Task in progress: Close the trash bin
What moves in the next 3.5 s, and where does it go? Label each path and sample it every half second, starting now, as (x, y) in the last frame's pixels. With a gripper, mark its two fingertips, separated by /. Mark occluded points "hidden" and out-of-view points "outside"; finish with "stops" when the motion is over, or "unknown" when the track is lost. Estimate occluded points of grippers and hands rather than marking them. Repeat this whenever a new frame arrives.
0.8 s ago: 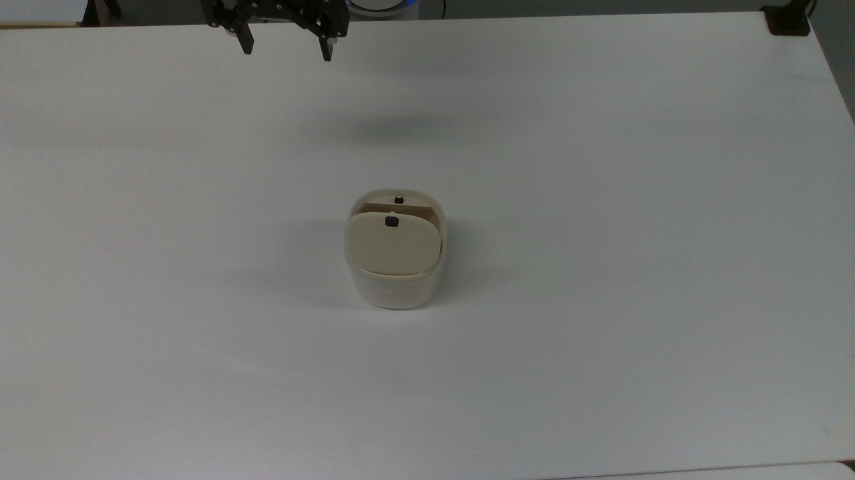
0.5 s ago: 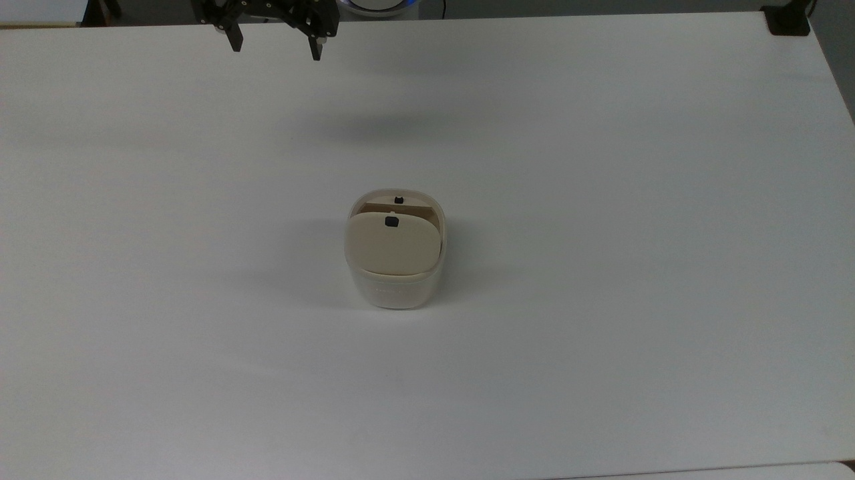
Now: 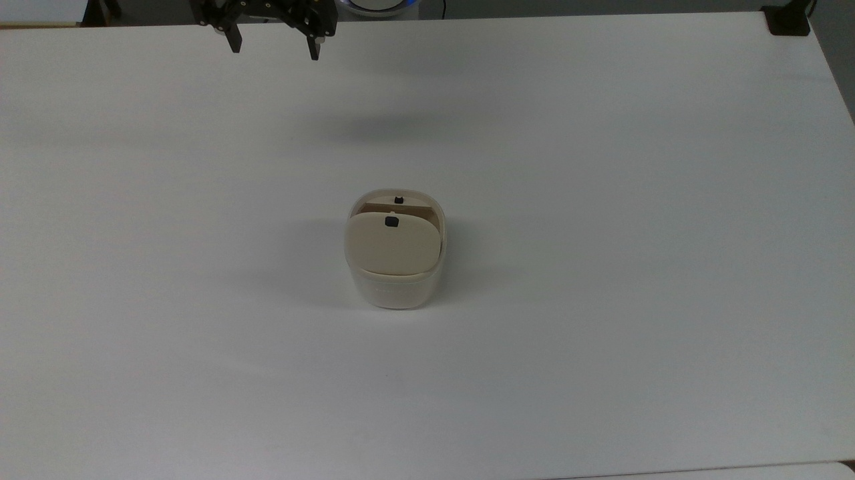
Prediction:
gripper: (245, 56)/(315, 62) (277, 78)/(301, 77) (344, 155)/(344, 155) (390, 230)/(390, 230) (383, 226)/(383, 226) (390, 210)/(391, 211) (401, 216)/(401, 216) (401, 216)/(402, 216)

